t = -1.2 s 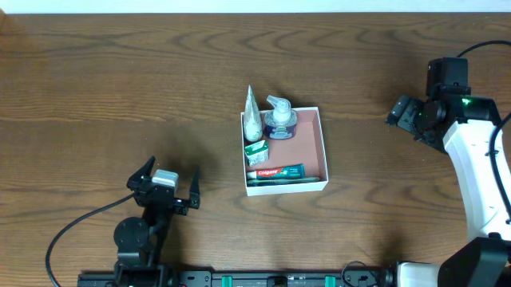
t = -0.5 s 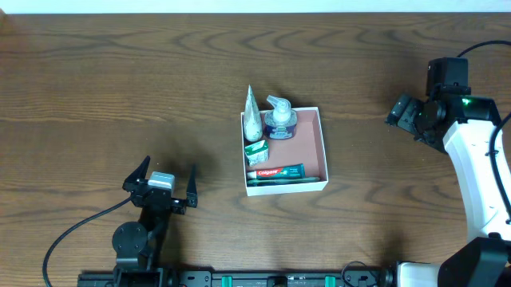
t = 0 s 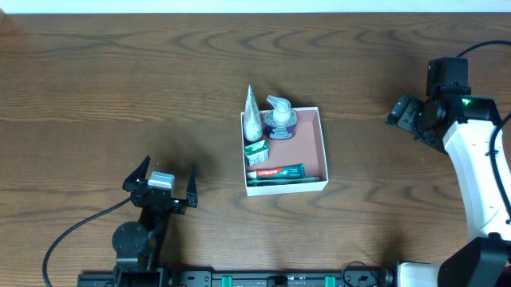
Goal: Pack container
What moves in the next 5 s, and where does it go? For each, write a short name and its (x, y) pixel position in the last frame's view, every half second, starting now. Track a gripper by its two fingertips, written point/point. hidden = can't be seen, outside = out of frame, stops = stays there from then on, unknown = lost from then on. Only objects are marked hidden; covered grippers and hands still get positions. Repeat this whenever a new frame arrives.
robot's right gripper: (397, 116)/(434, 137) (404, 112)/(443, 134) (398, 173)/(435, 194) (369, 161)/(409, 158) (366, 162)/(407, 157) stops

